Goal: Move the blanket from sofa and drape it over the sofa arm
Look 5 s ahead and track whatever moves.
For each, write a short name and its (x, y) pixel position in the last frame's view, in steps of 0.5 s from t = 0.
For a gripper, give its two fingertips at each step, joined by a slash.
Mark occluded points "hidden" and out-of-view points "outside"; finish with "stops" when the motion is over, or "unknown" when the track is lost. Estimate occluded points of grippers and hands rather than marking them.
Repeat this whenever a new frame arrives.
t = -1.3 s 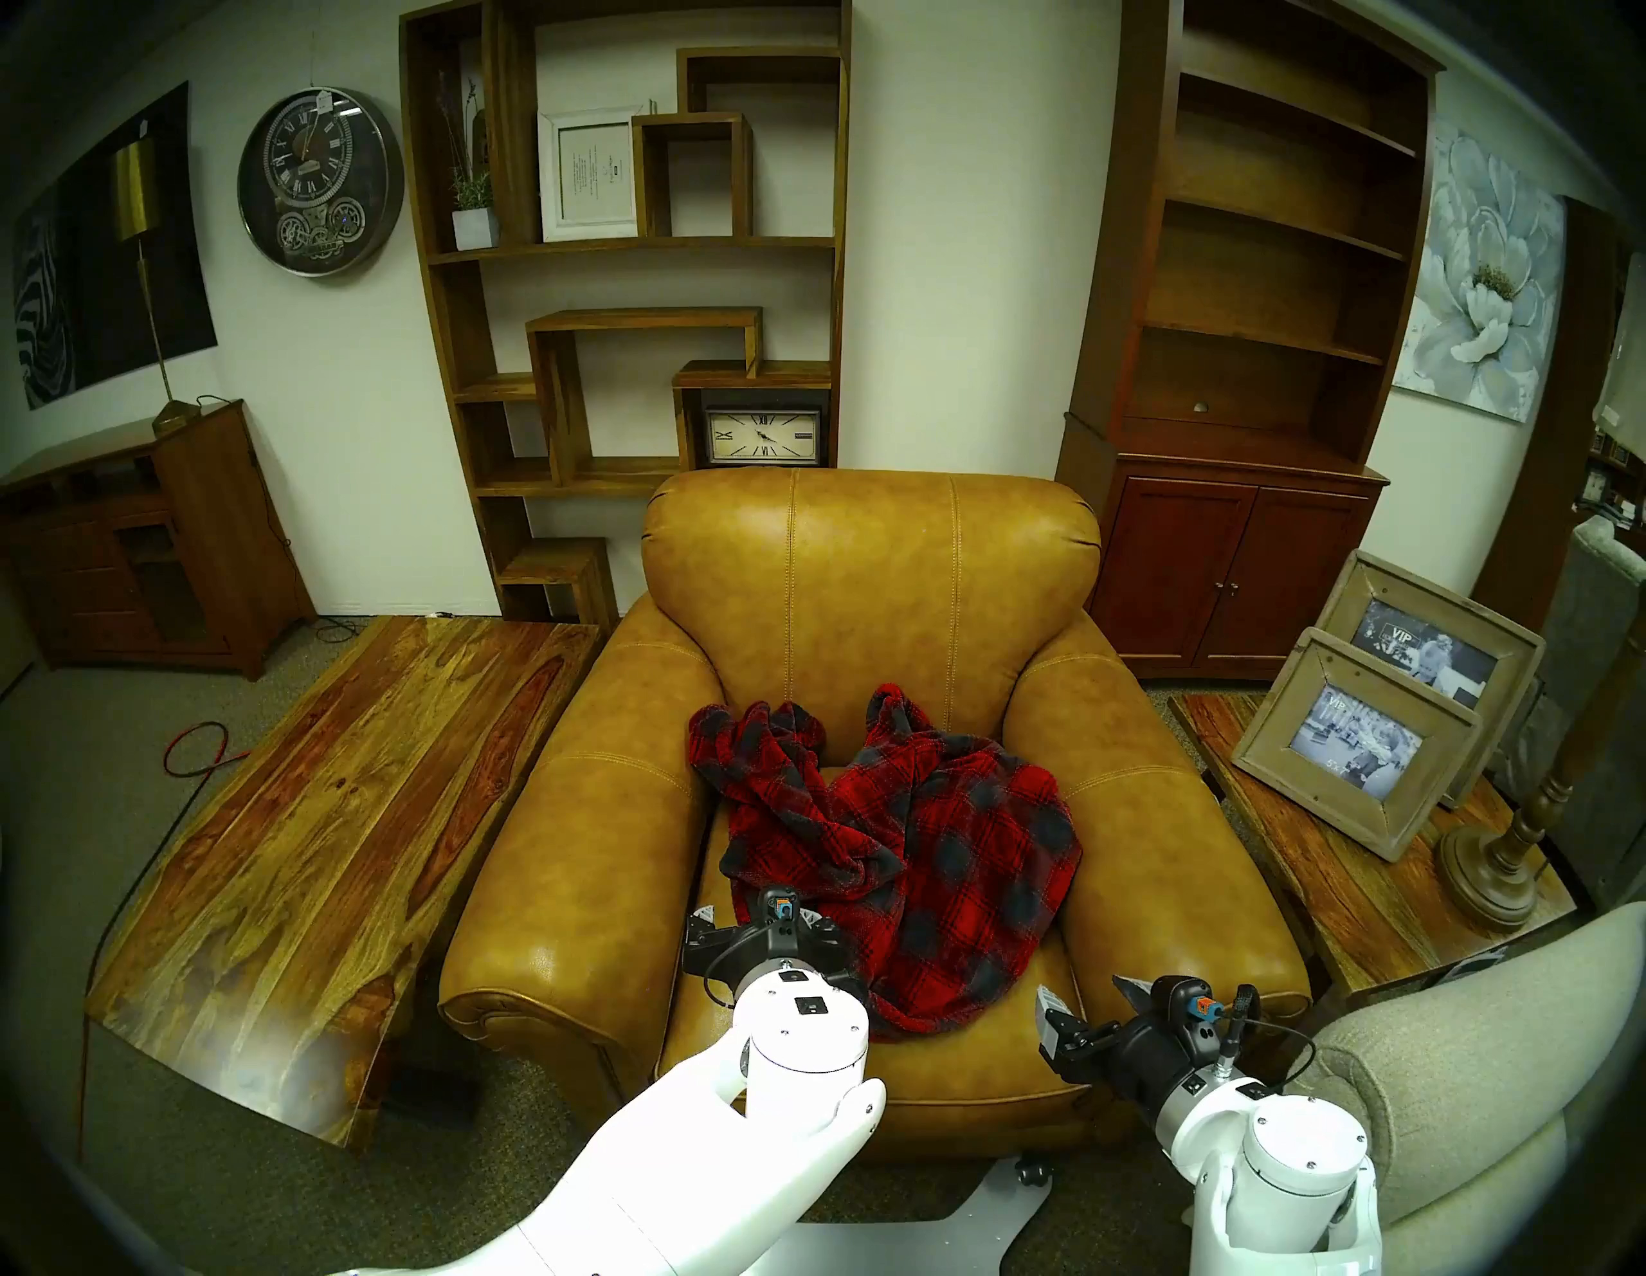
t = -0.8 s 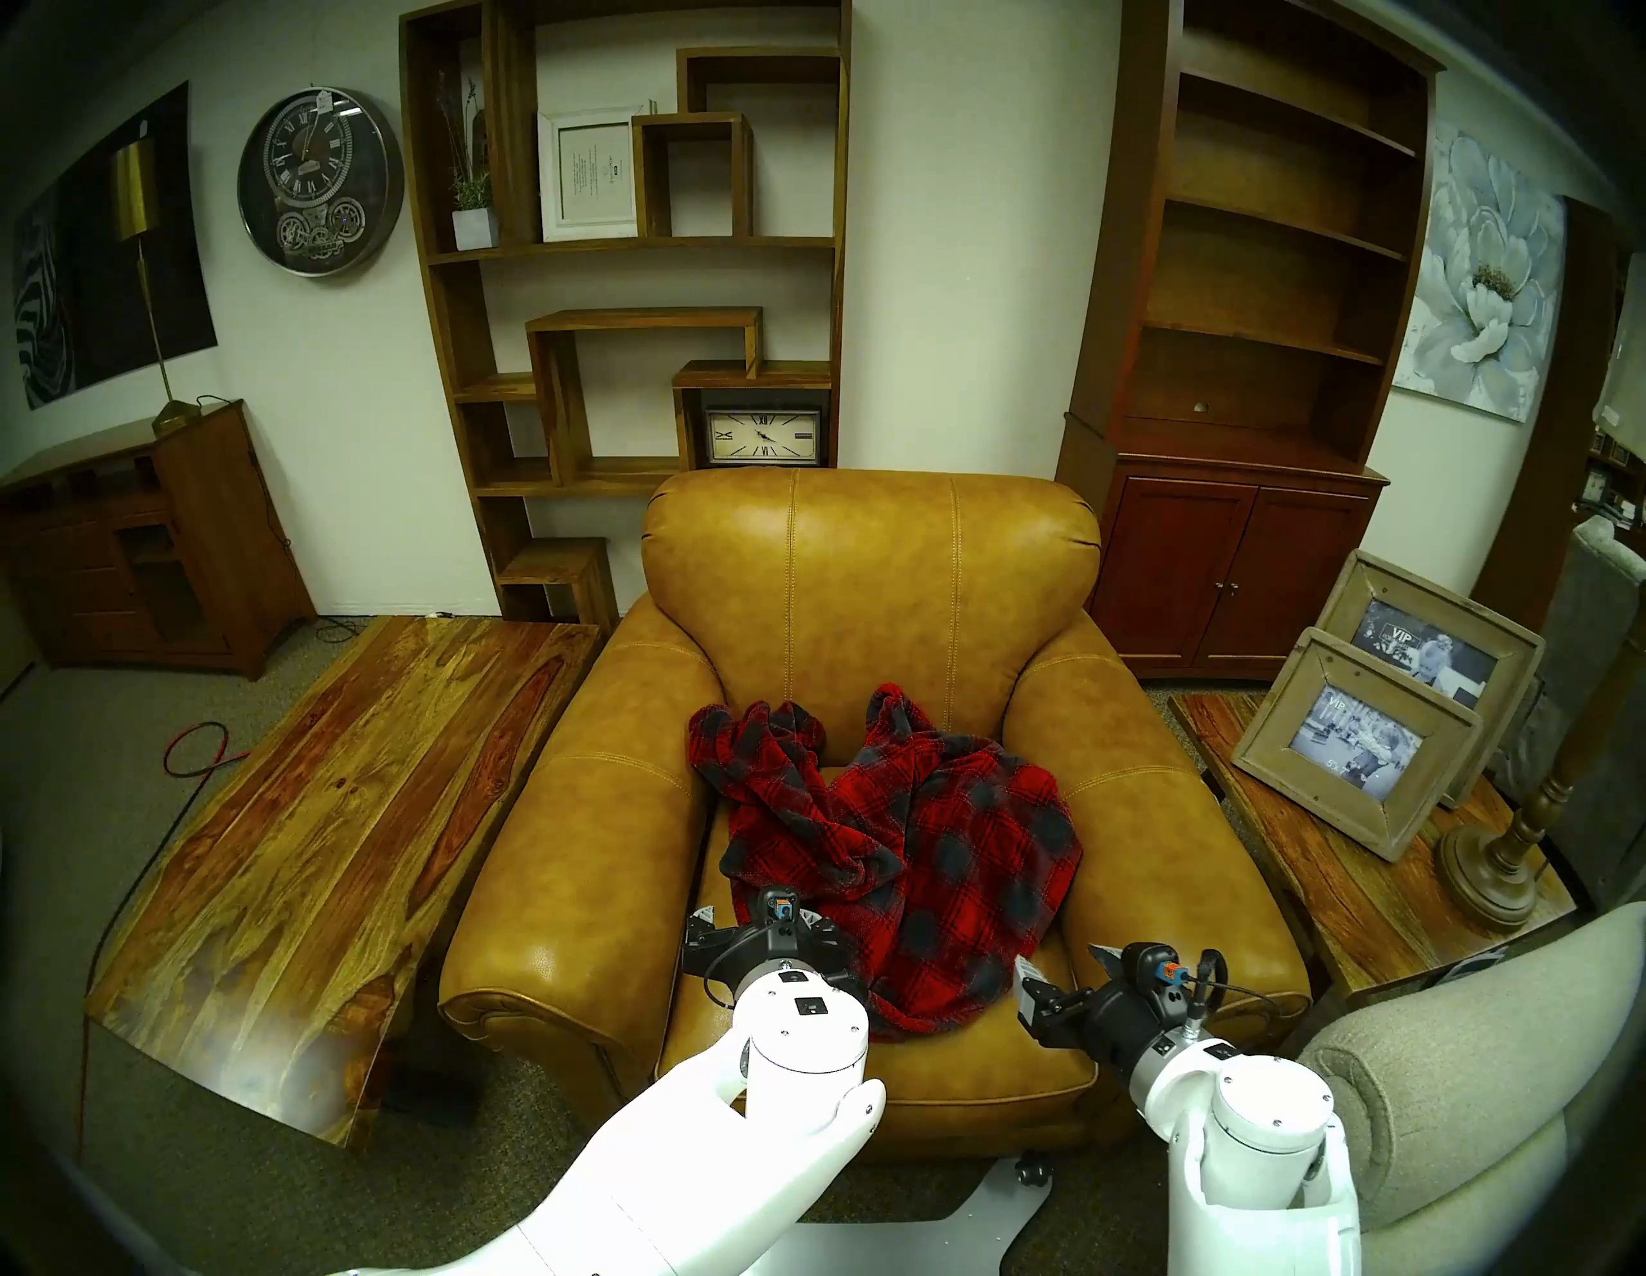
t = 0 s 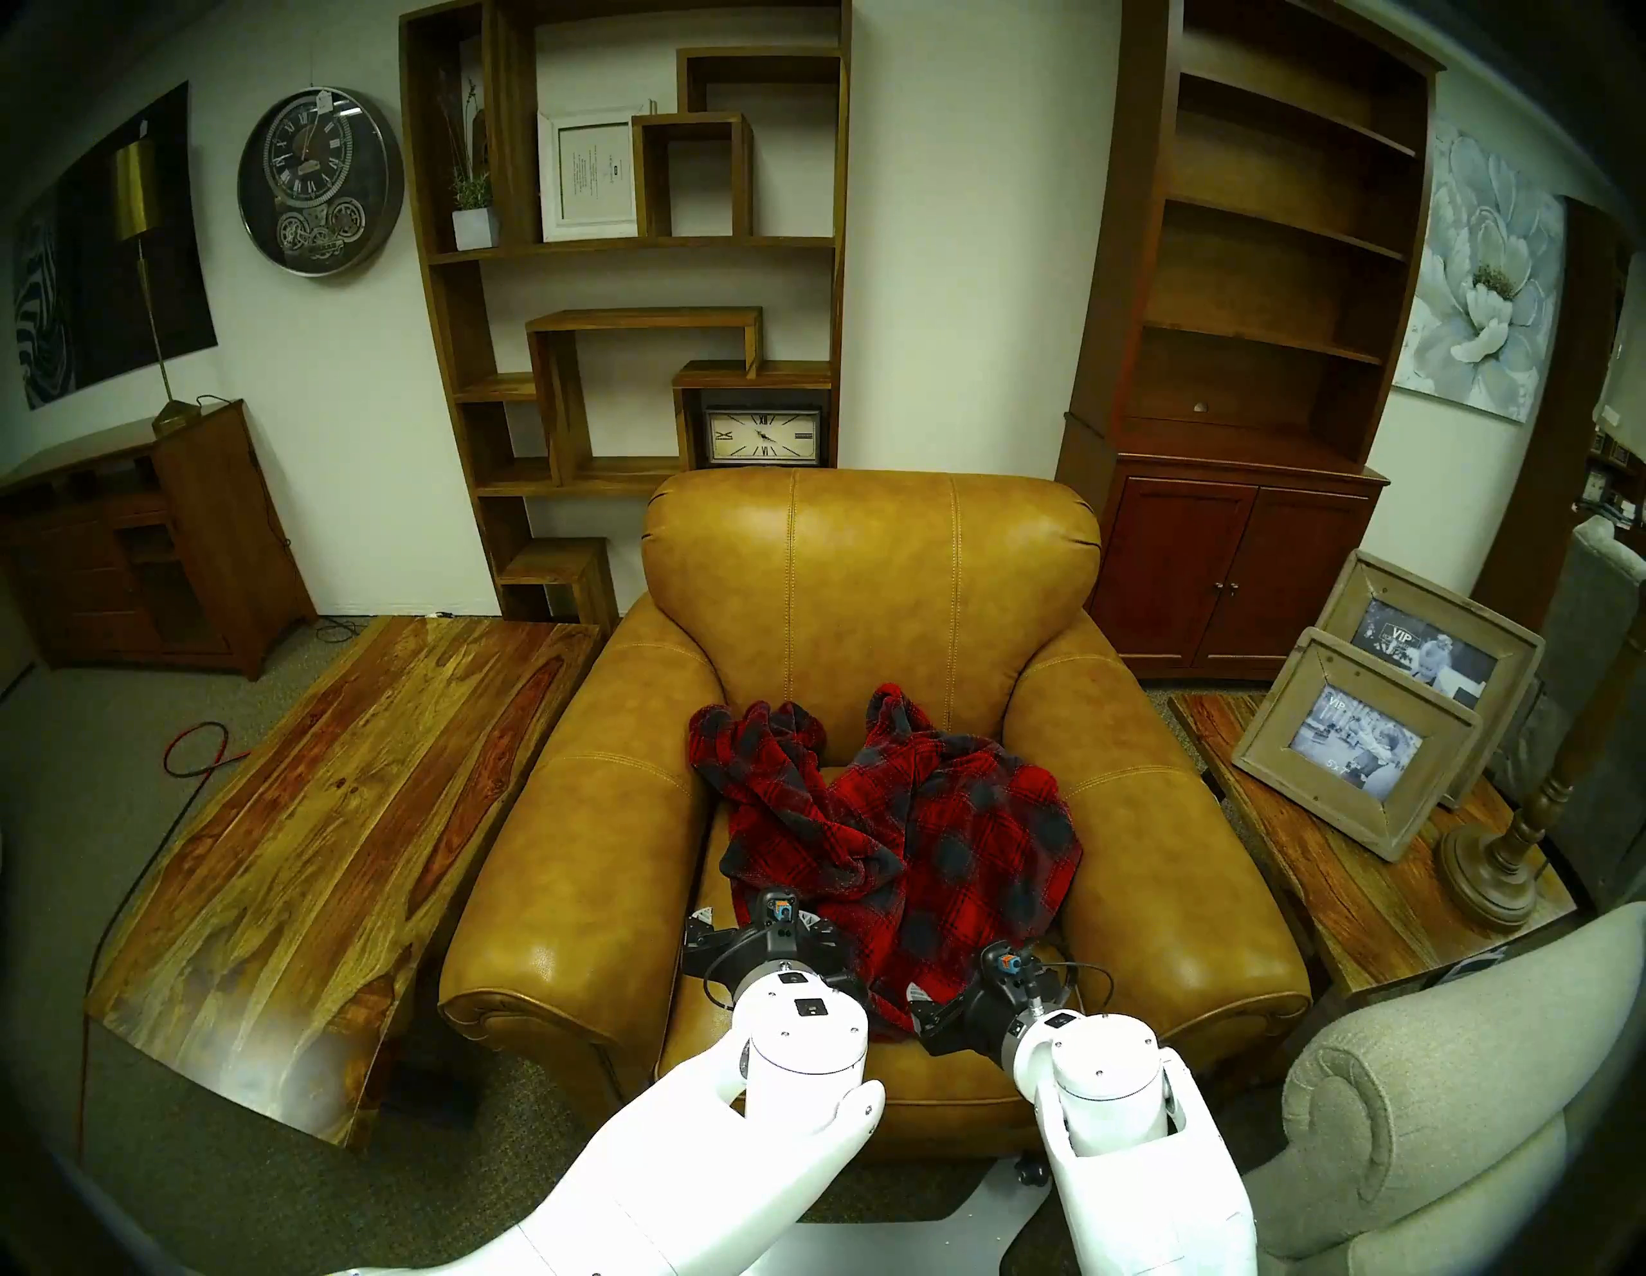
red and black plaid blanket: (900, 854) (898, 854) (897, 854) (895, 854) (895, 831) (934, 799) (993, 778) (1100, 811) (1204, 828) (1205, 857) (1189, 876)
left gripper: (710, 906)/(808, 911) (677, 908)/(773, 915) (645, 911)/(739, 919) (612, 913)/(705, 924) stops
right gripper: (910, 988)/(977, 954) (883, 1003)/(947, 962) (856, 1019)/(917, 970) (828, 1034)/(887, 978) (888, 983)/(922, 918) (1020, 841)/(1042, 797) (1174, 707)/(1191, 688) (1357, 719)/(1373, 701) (1493, 733)/(1506, 717) (1410, 805)/(1420, 789) (1321, 826)/(1331, 810)

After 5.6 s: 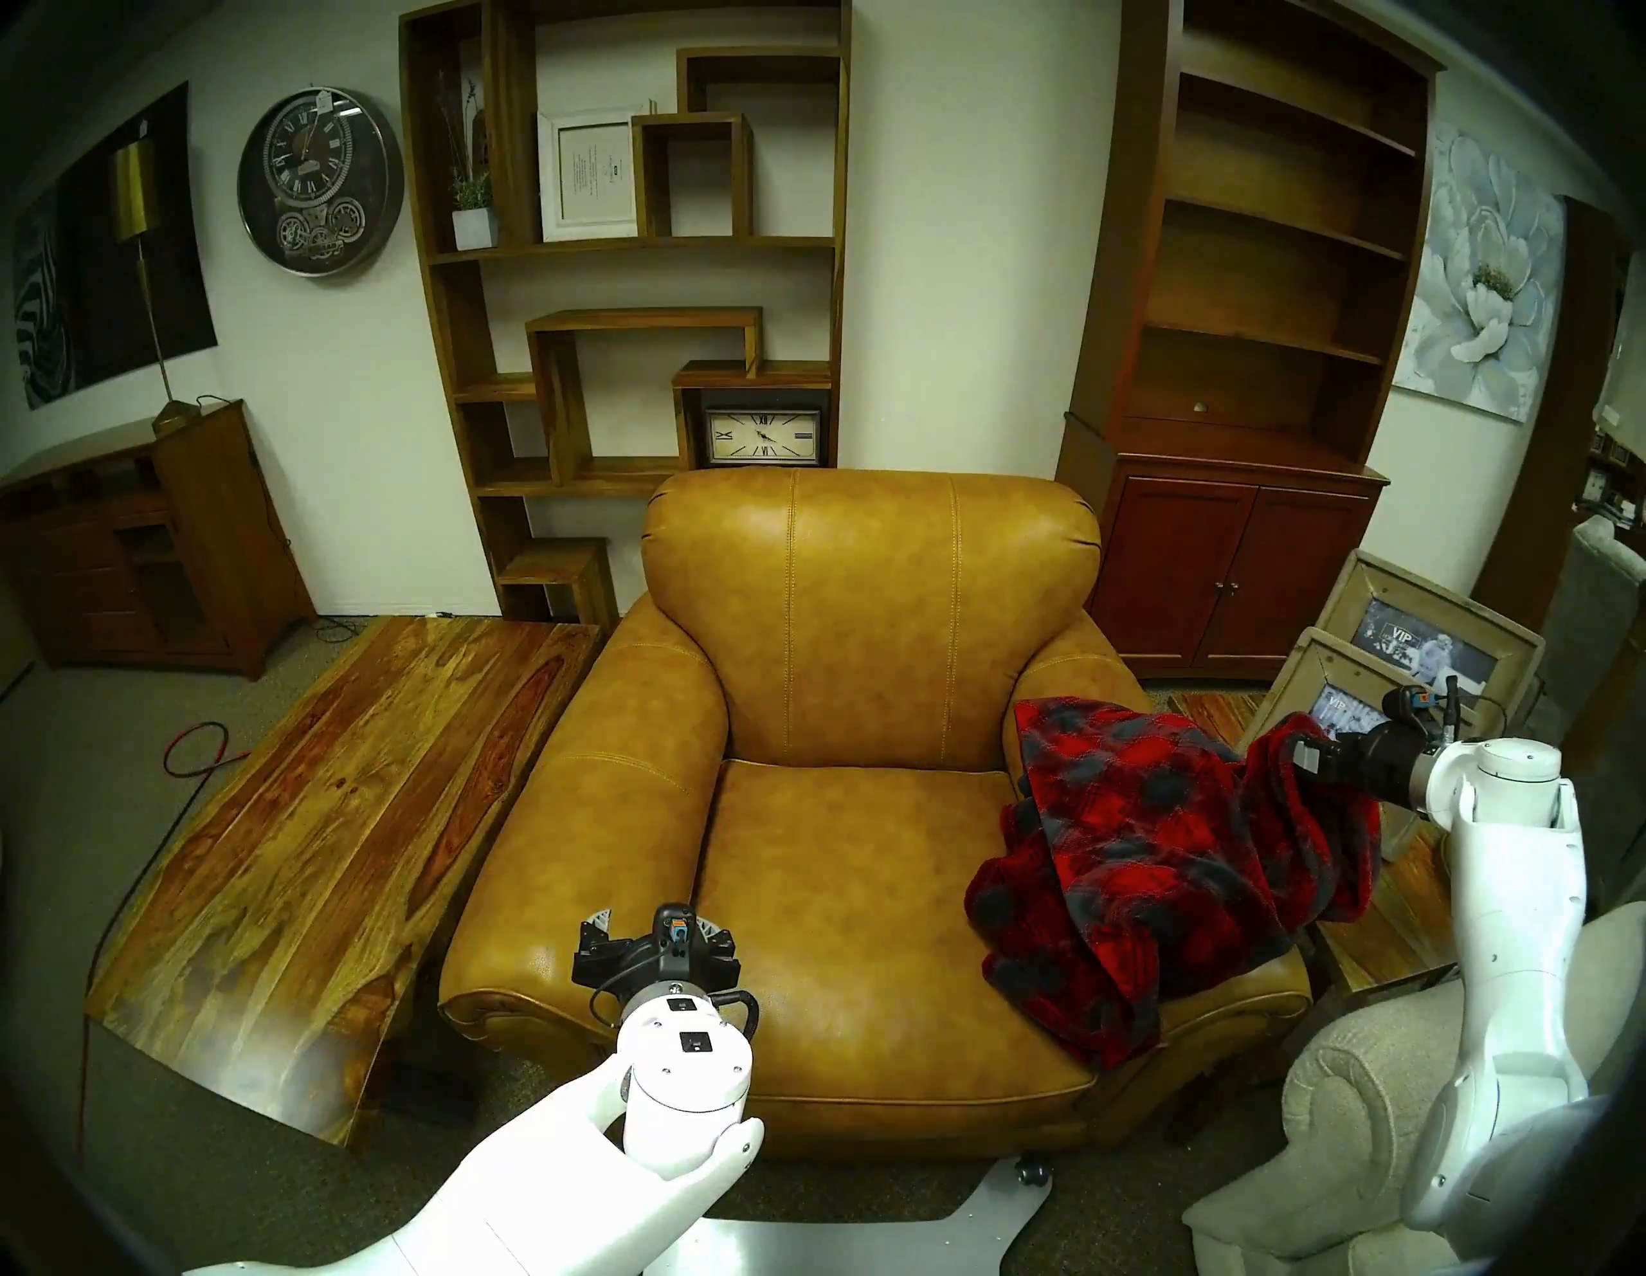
red and black plaid blanket: (1150, 862) (1132, 859) (1111, 846) (1075, 851) (1031, 900) (1026, 913) (1026, 918) (1031, 916) (1053, 879) (1100, 861) (1186, 864)
right gripper: (1291, 756)/(1301, 741) (1260, 725)/(1271, 707) (1244, 680)/(1253, 661) (1176, 670)/(1190, 644) (1052, 784)/(1102, 743) (975, 972)/(1029, 921) (941, 1019)/(990, 957) (990, 988)/(1006, 954) (1153, 823)/(1166, 800) (1314, 776)/(1327, 754) (1458, 749)/(1470, 729)

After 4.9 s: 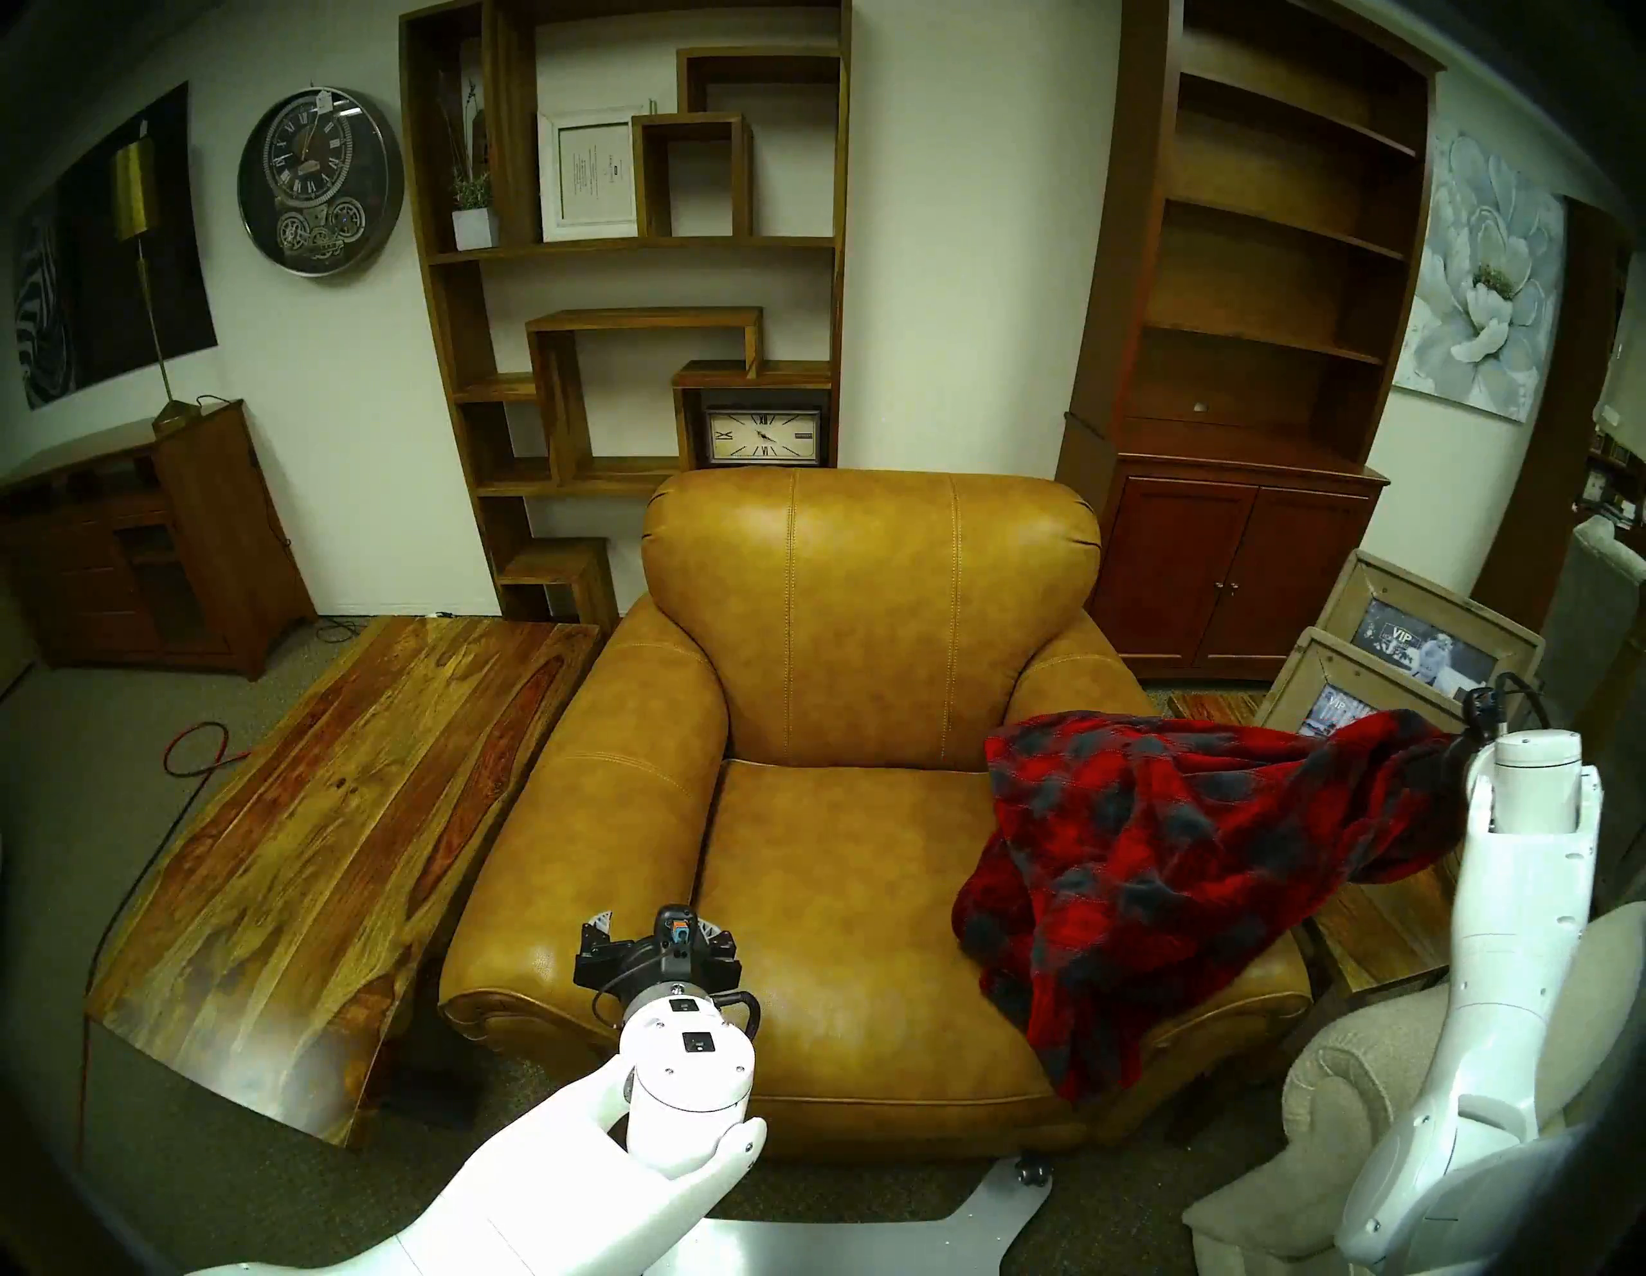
red and black plaid blanket: (1168, 859) (1260, 885) (1236, 896) (1213, 907) (1195, 911) (1193, 912) (1196, 921) stops
right gripper: (1438, 754)/(1450, 733) (1538, 731)/(1548, 713) (1417, 741)/(1428, 723) (1297, 750)/(1307, 732) (1241, 741)/(1252, 723) (1300, 739)/(1327, 707) (1358, 795)/(1404, 733) (1319, 844)/(1353, 774) (1340, 862)/(1376, 790) (1350, 883)/(1380, 808) (1358, 903)/(1384, 825)

